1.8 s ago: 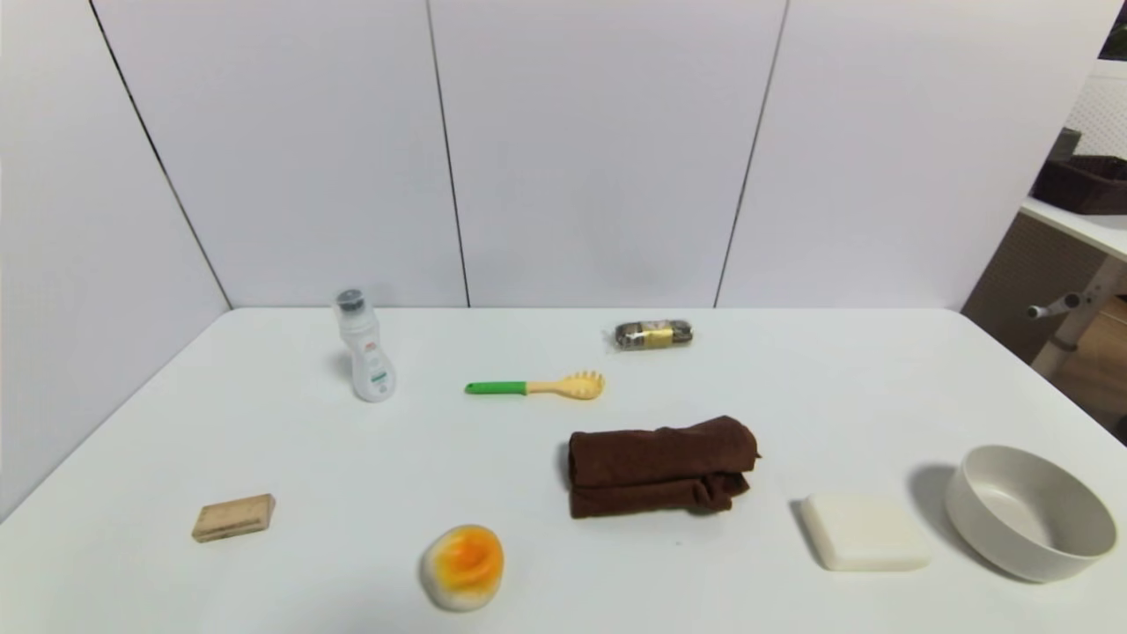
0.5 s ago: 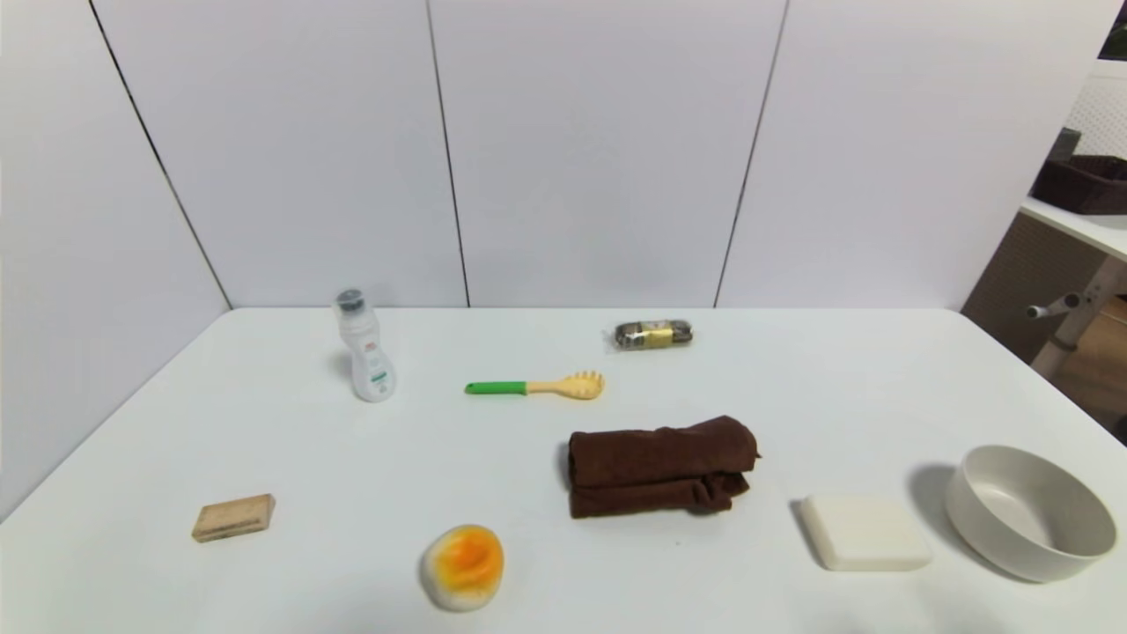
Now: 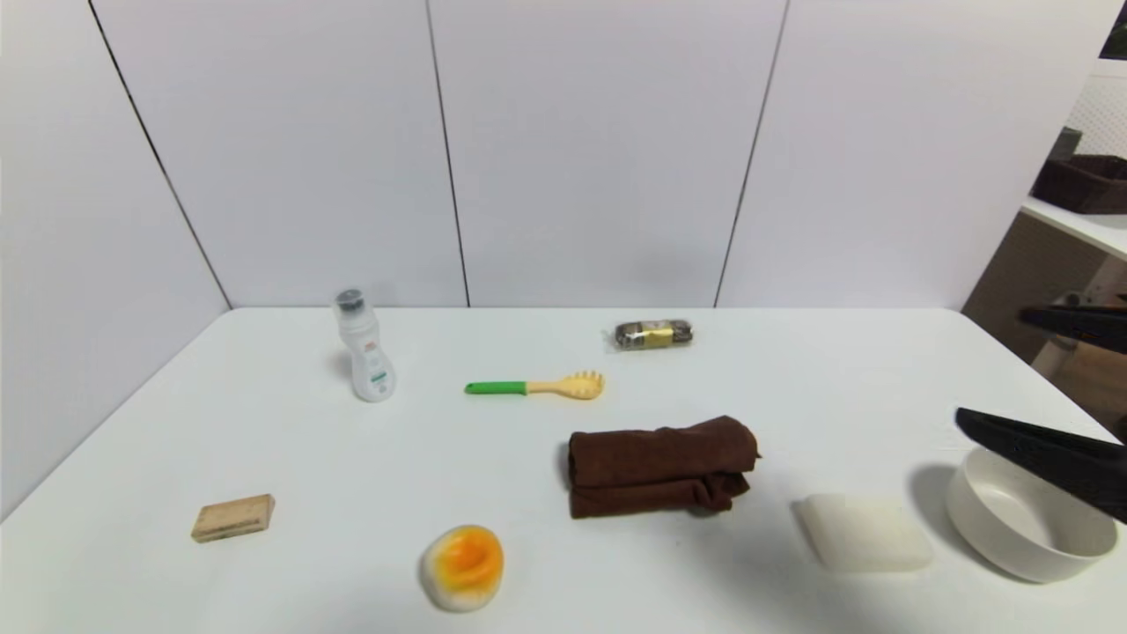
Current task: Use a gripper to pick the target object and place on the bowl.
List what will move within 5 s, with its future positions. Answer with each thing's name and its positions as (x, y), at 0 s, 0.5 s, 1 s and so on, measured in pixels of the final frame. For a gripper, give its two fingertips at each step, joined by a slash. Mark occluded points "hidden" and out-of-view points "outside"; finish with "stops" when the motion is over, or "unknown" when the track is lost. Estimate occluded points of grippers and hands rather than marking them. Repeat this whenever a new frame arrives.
brown folded towel: (660, 468) (660, 468) (660, 468) (660, 468) (660, 468) (663, 474) (681, 468) (758, 421) (847, 393) (933, 381) (1019, 368)
black two-finger gripper: (1020, 315)/(956, 416) (757, 380)/(746, 510) (705, 399)/(706, 517) (668, 414)/(677, 518) (651, 431)/(659, 513) (668, 454)/(671, 490) (700, 445)/(703, 467) (785, 396)/(791, 420) (880, 370)/(886, 395) (972, 360)/(977, 385) (1064, 350)/(1068, 374)

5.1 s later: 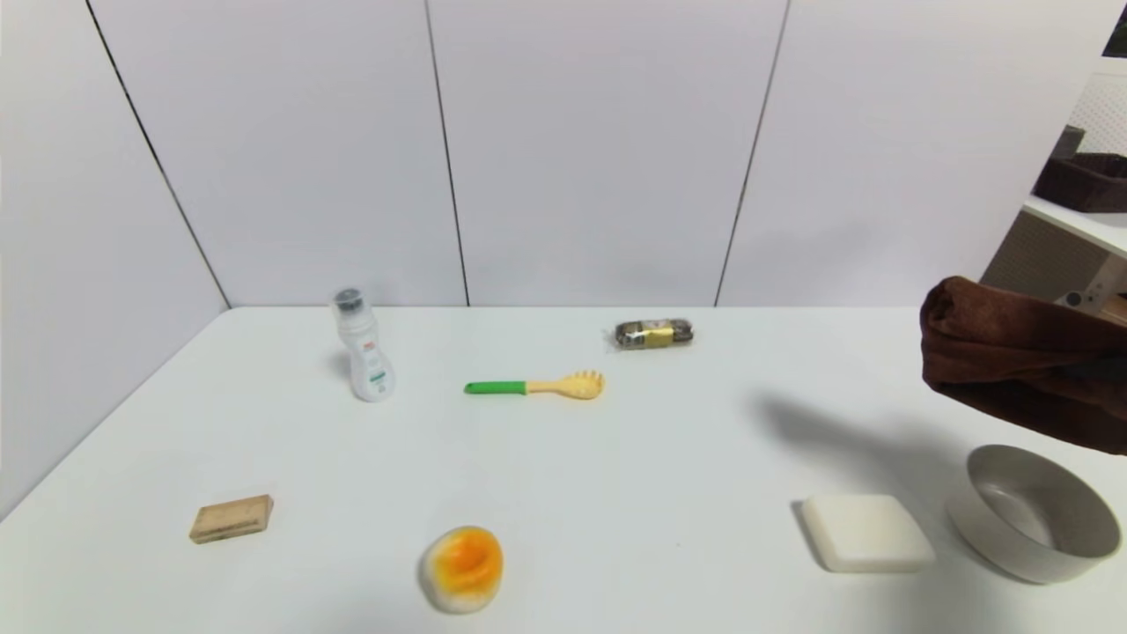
brown folded towel: (1042, 365) (1081, 400) (1120, 435) (1121, 457) (1117, 477) (1099, 479) (1079, 483) (1071, 490) (1069, 492) (1065, 500) (1061, 502)
black two-finger gripper: (1088, 347)/(1092, 372) outside outside outside outside outside (1116, 461)/(1120, 484) (1112, 463)/(1117, 487) (1106, 466)/(1111, 490) (1094, 439)/(1101, 509) (1087, 380)/(1085, 475)

